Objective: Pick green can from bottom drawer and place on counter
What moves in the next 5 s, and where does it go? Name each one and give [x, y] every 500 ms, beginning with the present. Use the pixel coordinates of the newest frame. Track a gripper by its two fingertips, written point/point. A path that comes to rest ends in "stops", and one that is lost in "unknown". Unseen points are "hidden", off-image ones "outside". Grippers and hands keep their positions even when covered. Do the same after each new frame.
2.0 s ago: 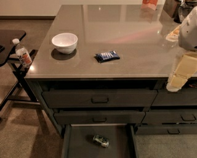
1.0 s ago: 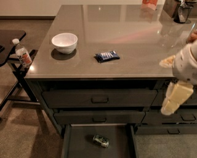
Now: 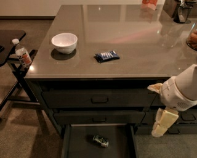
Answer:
robot gripper: [148, 88]/[155, 135] [143, 99]/[144, 143] [137, 110]/[133, 152] [133, 117]/[127, 156] [130, 118]/[123, 156] [125, 118]/[117, 153] [123, 118]/[113, 150] [123, 118]/[113, 150] [120, 119]/[113, 150] [118, 122]/[113, 152] [117, 123]/[114, 152]

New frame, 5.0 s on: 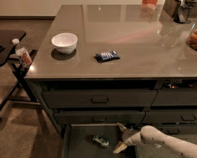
robot gripper: [117, 123]/[114, 152] [115, 125]/[112, 154] [112, 130]/[109, 157] [110, 134]/[106, 157] [109, 134]/[103, 157] [108, 134]/[100, 157] [106, 133]/[97, 157] [104, 135]/[97, 153] [101, 137]/[96, 148] [101, 138]/[97, 148] [100, 138]/[96, 148]

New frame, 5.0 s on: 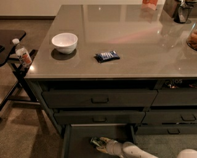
green can: [98, 143] [98, 143] [102, 140] [107, 136] [112, 132] [115, 125] [117, 123] [123, 120] [128, 110] [133, 97] [139, 84]
robot gripper: [100, 138]/[96, 148] [100, 138]/[97, 148] [103, 135]/[100, 145] [108, 130]/[105, 142] [113, 126]/[110, 138] [117, 119]/[114, 132] [118, 117]/[115, 130] [124, 113]/[121, 127] [129, 103]/[126, 118] [134, 89]/[131, 106] [139, 75]/[136, 94]

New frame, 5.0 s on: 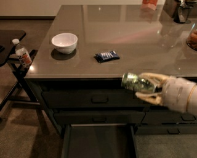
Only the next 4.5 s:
green can: [139, 84] [141, 64] [137, 60] [130, 55] [119, 55] [118, 52] [121, 48] [115, 49] [99, 49] [87, 49]
blue snack bar: [107, 56] [107, 56] [107, 56] [107, 56] [107, 56] [108, 54] [108, 52] [108, 52] [106, 51] [105, 50]
robot gripper: [139, 75]/[136, 94] [141, 55]/[137, 75] [137, 51]/[134, 70] [129, 47]/[127, 64] [119, 46]/[117, 62] [118, 45]/[116, 58] [121, 42]/[119, 53] [121, 42]/[119, 52] [121, 40]/[119, 57] [122, 38]/[118, 60]

